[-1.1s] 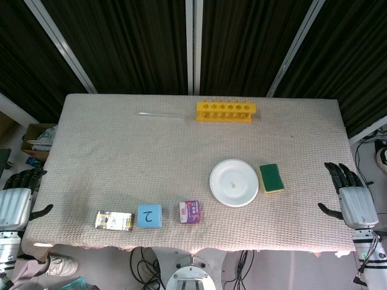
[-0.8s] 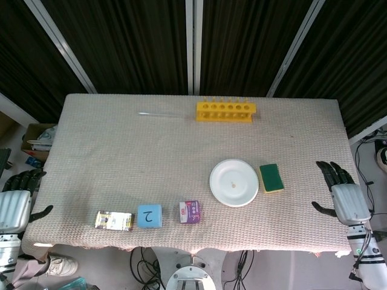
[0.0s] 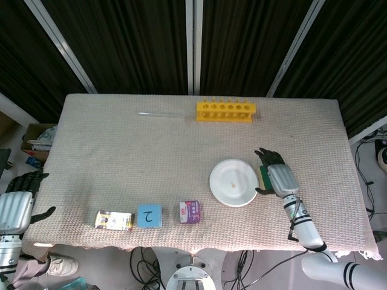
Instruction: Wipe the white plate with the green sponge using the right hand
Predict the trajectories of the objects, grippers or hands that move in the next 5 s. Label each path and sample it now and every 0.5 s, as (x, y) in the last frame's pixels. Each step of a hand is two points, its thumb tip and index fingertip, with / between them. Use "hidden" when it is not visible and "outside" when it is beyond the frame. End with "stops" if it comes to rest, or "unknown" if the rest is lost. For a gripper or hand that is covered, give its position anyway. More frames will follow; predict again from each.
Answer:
green and yellow sponge: (271, 179) (275, 176) (283, 176) (281, 178) (282, 175) (283, 173) (273, 173) (248, 178) (240, 177) (233, 181) (244, 175)
right robot hand: (256, 189)/(255, 151) (270, 191)/(269, 154) (288, 187)/(290, 150) (286, 191)/(284, 157) (285, 184)/(282, 163) (285, 181)/(282, 164) (276, 179)/(269, 163) (252, 183)/(242, 167) (244, 182)/(232, 166) (237, 185)/(226, 170) (249, 179)/(238, 164)

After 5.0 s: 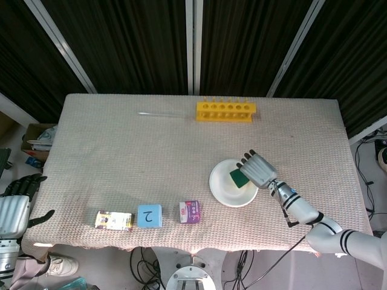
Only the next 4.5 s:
green and yellow sponge: (244, 175) (227, 184) (244, 174) (226, 186) (243, 178) (253, 160) (252, 150) (245, 143) stops
left robot hand: (54, 211)/(47, 177) (54, 211)/(47, 177) (54, 211)/(47, 177) (54, 211)/(47, 177) (55, 210)/(48, 176) (55, 209)/(48, 175) (56, 208)/(49, 175) (54, 208)/(48, 174) (51, 206)/(44, 171) (50, 204)/(42, 169)
right robot hand: (249, 179)/(238, 164) (232, 188)/(220, 175) (249, 178)/(237, 164) (230, 190)/(217, 176) (247, 182)/(236, 168) (258, 166)/(249, 150) (257, 157)/(250, 140) (254, 155)/(246, 131) (284, 167)/(281, 132) (321, 179)/(328, 142)

